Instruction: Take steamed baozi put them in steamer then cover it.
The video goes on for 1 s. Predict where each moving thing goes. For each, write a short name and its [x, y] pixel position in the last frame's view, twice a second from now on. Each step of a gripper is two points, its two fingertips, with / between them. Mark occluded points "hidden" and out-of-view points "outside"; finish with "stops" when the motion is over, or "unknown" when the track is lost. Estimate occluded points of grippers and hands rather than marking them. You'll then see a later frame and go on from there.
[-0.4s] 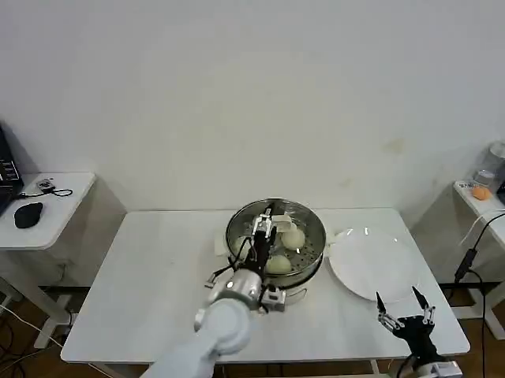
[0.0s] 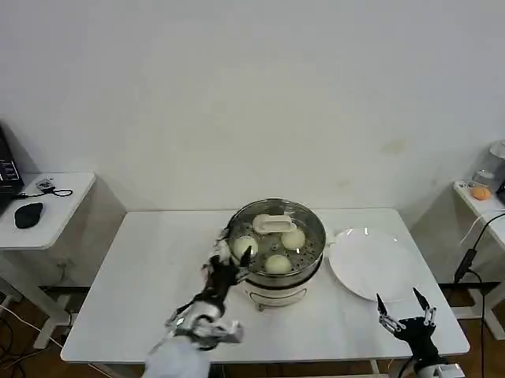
robot's left gripper: [245, 223]/[259, 245] [159, 257]/[191, 266] [124, 281]/[158, 281]
robot's right gripper: [380, 290]/[411, 285] [369, 296]/[399, 290] [359, 305]/[389, 299]

